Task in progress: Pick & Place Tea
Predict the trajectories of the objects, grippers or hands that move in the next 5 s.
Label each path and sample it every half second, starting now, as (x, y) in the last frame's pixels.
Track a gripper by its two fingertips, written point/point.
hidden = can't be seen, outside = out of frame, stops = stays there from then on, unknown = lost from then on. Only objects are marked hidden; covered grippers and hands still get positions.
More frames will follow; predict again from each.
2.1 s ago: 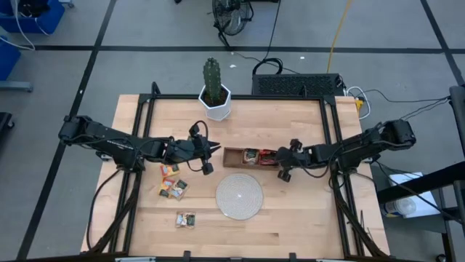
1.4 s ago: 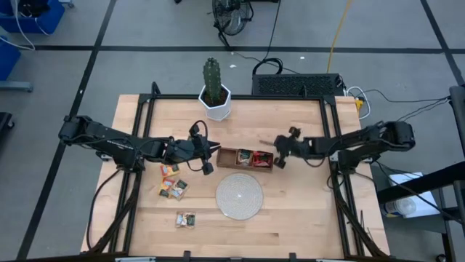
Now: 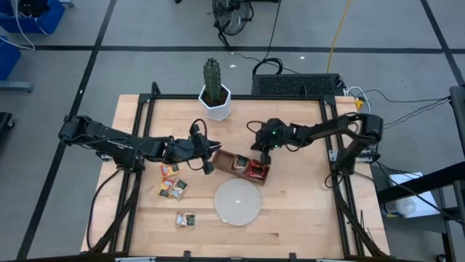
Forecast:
grey-green tea bag: (185, 219) (185, 219) (185, 219) hidden hidden hidden hidden hidden hidden (232, 173) (240, 153)
robot's left gripper: (222, 142)/(223, 145) (213, 162)/(214, 169) (188, 217)/(191, 227) (179, 222)/(181, 235) (180, 220)/(181, 232) (180, 206)/(178, 218) (189, 205)/(183, 215) (196, 209)/(188, 218) (198, 212)/(197, 213) (212, 191)/(212, 191) (236, 143)/(236, 143)
robot's right gripper: (248, 149)/(248, 149) (260, 140)/(260, 140) (271, 152)/(271, 152) (275, 149)/(275, 149) (275, 149)/(275, 149) (275, 149)/(275, 149) (275, 149)/(275, 149) (275, 149)/(275, 149) (275, 149)/(275, 149) (275, 149)/(275, 149) (262, 158)/(263, 153)

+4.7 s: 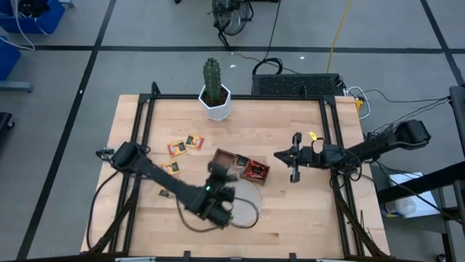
grey-green tea bag: (232, 173) (246, 140) (248, 137) (250, 134) (250, 134) (248, 135) (247, 135) (247, 135) (246, 136) (245, 145) (241, 152)
robot's left gripper: (226, 169)/(226, 169) (240, 135)/(240, 135) (246, 130)/(246, 130) (246, 131)/(246, 131) (243, 131)/(243, 131) (240, 130)/(240, 130) (240, 130)/(240, 130) (241, 131)/(241, 131) (242, 131)/(242, 131) (238, 147)/(239, 150) (219, 152)/(219, 152)
robot's right gripper: (274, 152)/(274, 152) (258, 150)/(259, 142) (257, 145)/(257, 138) (252, 145)/(252, 138) (252, 140)/(253, 135) (253, 139)/(254, 133) (253, 141)/(254, 135) (252, 140)/(252, 134) (251, 136)/(251, 136) (253, 139)/(253, 139) (253, 152)/(253, 152)

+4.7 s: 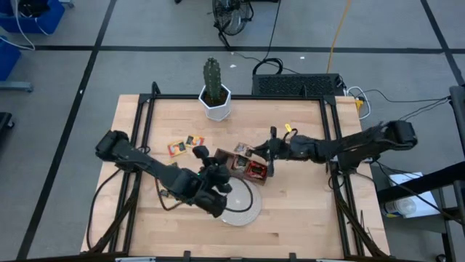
grey-green tea bag: (244, 150) (238, 153) (238, 161) (238, 166) (238, 166) (238, 165) hidden hidden hidden hidden hidden
robot's left gripper: (229, 151)/(229, 153) (213, 150)/(214, 151) (217, 168)/(217, 169) (203, 171)/(202, 173) (193, 156)/(192, 158) (196, 158)/(196, 160) stops
robot's right gripper: (250, 148)/(250, 148) (252, 149)/(252, 149) (249, 162)/(249, 162) (246, 162)/(246, 162) (241, 162)/(241, 162) (246, 166)/(246, 166) (244, 167)/(244, 167) (242, 168)/(242, 167) (235, 169)/(235, 165) (230, 164)/(230, 161) (236, 173)/(236, 173)

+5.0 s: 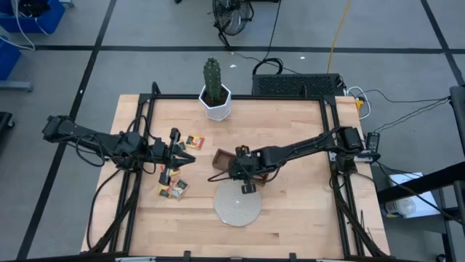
robot's left gripper: (197, 158)/(196, 160) (197, 157)/(197, 159) (197, 156)/(197, 158) (201, 168)/(200, 172) (172, 183)/(179, 191) (168, 188)/(176, 193) (166, 188)/(175, 193) (174, 192)/(182, 197) (178, 193)/(187, 197) (177, 193)/(185, 196) (186, 194)/(186, 194)
robot's right gripper: (236, 173)/(236, 173) (238, 166)/(238, 166) (232, 166)/(232, 166) (249, 167)/(249, 167) (268, 158)/(268, 158) (271, 160)/(271, 160) stops

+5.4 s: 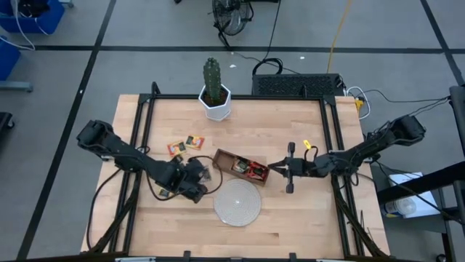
grey-green tea bag: (204, 175) (219, 158) (224, 155) (227, 157) (232, 160) (237, 163) hidden hidden hidden hidden hidden
robot's left gripper: (198, 174)/(198, 174) (215, 151)/(215, 152) (221, 150)/(221, 150) (221, 152)/(221, 152) (223, 152)/(223, 152) (221, 157)/(221, 158) (217, 156)/(218, 157) stops
robot's right gripper: (268, 165)/(268, 165) (249, 165)/(249, 158) (229, 161)/(229, 153) (226, 161)/(226, 153) (226, 155)/(226, 154) (240, 162)/(240, 162) (242, 167)/(242, 167) (239, 173)/(239, 173) stops

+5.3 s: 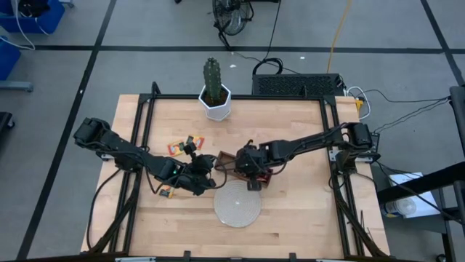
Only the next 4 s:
robot's left gripper: (216, 156)/(216, 157) (216, 156)/(216, 158) (216, 156)/(216, 158) (218, 147)/(219, 148) (224, 137)/(225, 138) (226, 150)/(226, 151) (222, 160)/(222, 161) (215, 165)/(215, 166) (183, 141)/(185, 146)
robot's right gripper: (241, 173)/(241, 173) (241, 175)/(240, 170) (244, 161)/(244, 154) (249, 154)/(249, 154) (260, 161)/(260, 161) (263, 166)/(263, 166) stops

